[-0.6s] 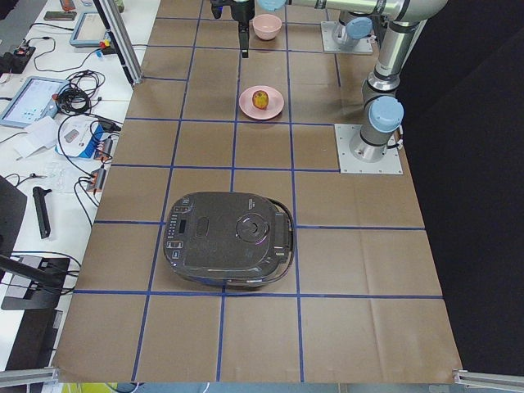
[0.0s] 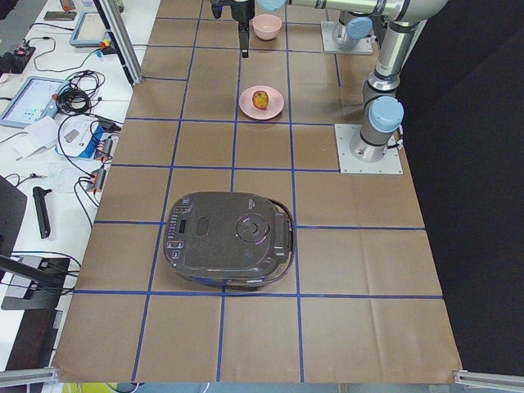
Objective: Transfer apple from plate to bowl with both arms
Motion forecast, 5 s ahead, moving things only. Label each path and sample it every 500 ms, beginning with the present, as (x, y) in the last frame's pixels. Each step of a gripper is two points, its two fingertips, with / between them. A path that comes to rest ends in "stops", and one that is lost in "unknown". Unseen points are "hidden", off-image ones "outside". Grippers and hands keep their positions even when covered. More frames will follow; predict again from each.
red-yellow apple: (260, 99) (260, 99) (260, 99) (260, 99) (260, 99) (258, 91) (255, 82) (252, 72) (252, 64) (253, 58) (257, 54)
pink bowl: (267, 26) hidden hidden hidden (267, 25) (265, 33) (262, 42) (260, 51) (260, 55) stops
left gripper: (245, 57)/(245, 52) (248, 70)/(248, 63) (251, 84)/(251, 75) (254, 95)/(254, 85) (256, 101)/(256, 91) (255, 96)/(255, 86) (251, 88)/(252, 78) (248, 80)/(249, 70) (249, 72)/(249, 61) (251, 65)/(251, 55) (257, 61)/(257, 51)

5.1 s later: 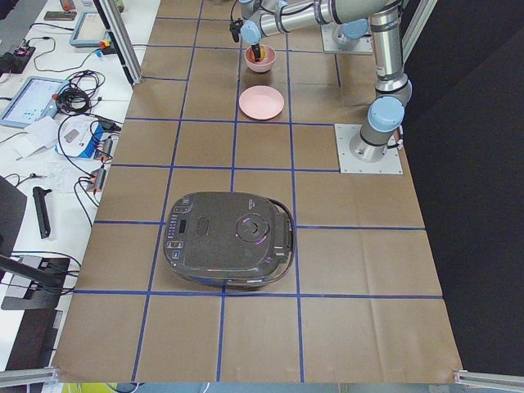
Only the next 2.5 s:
left gripper: (258, 61)/(258, 51) (261, 57)/(261, 48) (265, 53)/(264, 44) (262, 53)/(262, 44) (252, 55)/(252, 46) (244, 53)/(244, 44)

